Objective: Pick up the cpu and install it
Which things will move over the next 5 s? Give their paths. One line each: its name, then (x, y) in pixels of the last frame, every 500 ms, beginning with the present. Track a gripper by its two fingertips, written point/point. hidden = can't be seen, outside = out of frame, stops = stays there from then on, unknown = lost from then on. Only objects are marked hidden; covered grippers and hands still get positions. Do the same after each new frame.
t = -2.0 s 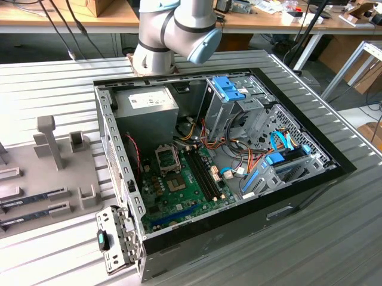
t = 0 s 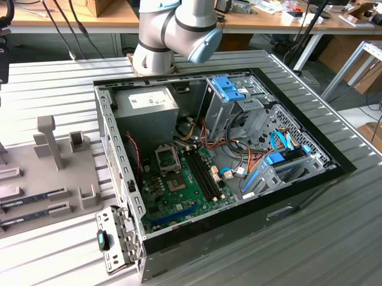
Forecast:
silver square CPU chip: hidden hidden hidden hidden hidden hidden hidden (1, 102) (4, 102) (7, 101) (11, 101)
gripper: outside outside (1, 102)/outside (4, 102)/outside (8, 101)/outside (10, 101)/outside (13, 101)/outside (16, 101)/outside (19, 100)/outside (23, 100)/outside (26, 99)/outside

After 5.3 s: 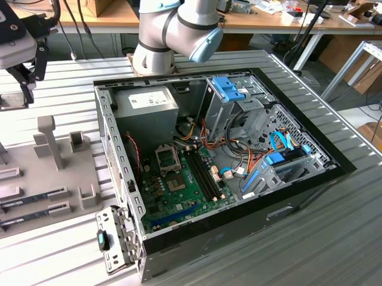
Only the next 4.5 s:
silver square CPU chip: (13, 101) (17, 100) (21, 100) (25, 99) (29, 99) (32, 98) (36, 98) (39, 98) (42, 97) (45, 97)
gripper: (28, 99)/outside (32, 99)/(3, 102) (36, 98)/(7, 102) (40, 98)/(12, 101) (43, 97)/(15, 101) (46, 97)/(18, 100) (50, 97)/(22, 100) (53, 96)/(26, 100) (56, 96)/(29, 99) (60, 95)/(33, 99)

